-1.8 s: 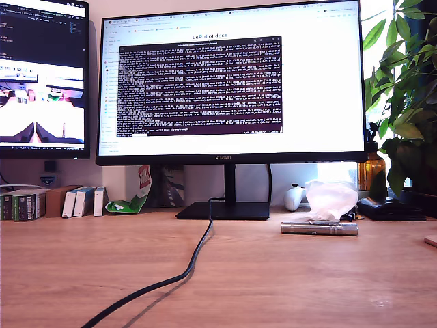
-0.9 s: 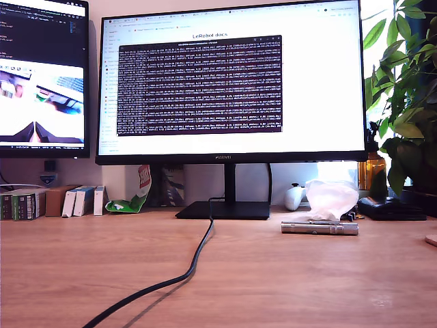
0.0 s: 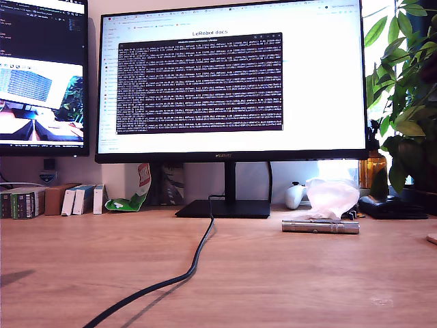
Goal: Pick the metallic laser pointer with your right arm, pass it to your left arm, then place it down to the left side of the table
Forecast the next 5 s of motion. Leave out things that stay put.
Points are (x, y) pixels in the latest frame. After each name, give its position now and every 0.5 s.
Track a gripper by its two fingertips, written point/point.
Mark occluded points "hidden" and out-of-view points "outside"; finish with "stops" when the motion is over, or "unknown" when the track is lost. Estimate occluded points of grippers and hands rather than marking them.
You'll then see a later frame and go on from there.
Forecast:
metallic laser pointer: (321, 227) (321, 227) (321, 227) (321, 227) (321, 227) (321, 227) (321, 227) (321, 227) (322, 226) (300, 209) (238, 180)
right gripper: outside (397, 139)/(395, 137) (378, 159)/(375, 156) (363, 187)/(358, 179) (357, 205)/(351, 192) (353, 219)/(346, 203) (351, 224)/(345, 210) (348, 228)/(342, 217) (345, 231)/(341, 222) (322, 215)/(319, 209) (260, 189)/(258, 184)

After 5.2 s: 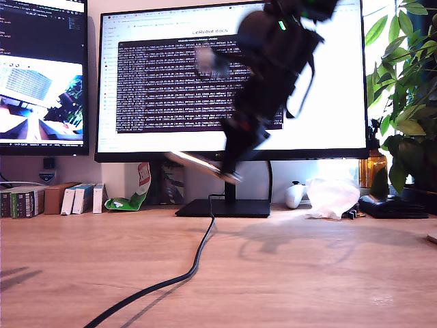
metallic laser pointer: (204, 167) (133, 3) hidden hidden hidden hidden hidden hidden hidden hidden hidden
right gripper: (226, 178)/(224, 172) (145, 15)/(143, 10) outside outside outside outside outside outside (127, 3)/(130, 4) (208, 23)/(209, 25) (204, 21)/(206, 24)

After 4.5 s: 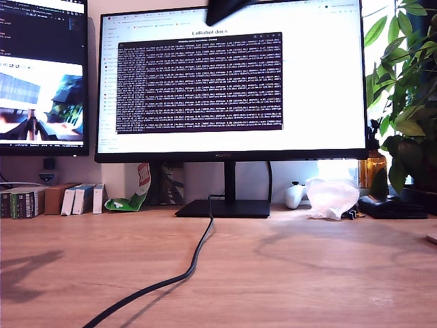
metallic laser pointer: hidden hidden (3, 219) (2, 229) (1, 239) (2, 246) stops
left gripper: outside outside outside outside outside outside (20, 193)/(28, 196) (40, 120)/(44, 122) (29, 56)/(32, 57) outside outside
right gripper: (208, 23)/(209, 25) (204, 21)/(206, 24) (200, 20)/(204, 24) (197, 18)/(201, 22) (195, 17)/(199, 22) (192, 17)/(196, 21) (192, 20)/(196, 24) (231, 33)/(235, 36) outside outside outside

